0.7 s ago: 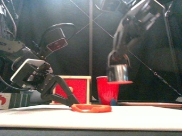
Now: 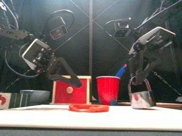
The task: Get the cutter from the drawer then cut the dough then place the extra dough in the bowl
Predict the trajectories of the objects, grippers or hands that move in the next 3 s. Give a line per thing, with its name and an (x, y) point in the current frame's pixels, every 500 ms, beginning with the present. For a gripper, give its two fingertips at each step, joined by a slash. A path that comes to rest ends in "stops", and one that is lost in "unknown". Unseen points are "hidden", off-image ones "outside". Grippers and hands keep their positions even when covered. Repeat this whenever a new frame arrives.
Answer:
orange dough ring: (89, 108) (89, 108) (89, 108) (78, 92) (59, 66) (43, 69) (39, 78)
left gripper: (79, 87)/(82, 85) (82, 96)/(85, 94) (85, 105)/(88, 102) (75, 92)/(78, 90) (57, 63)/(59, 62) (43, 63)/(45, 62) (37, 73)/(42, 71)
right gripper: (134, 84)/(138, 84) (131, 82)/(137, 80) (129, 81)/(136, 77) (125, 79)/(131, 76) (121, 77)/(124, 76) (111, 69)/(113, 70) (100, 59)/(102, 61)

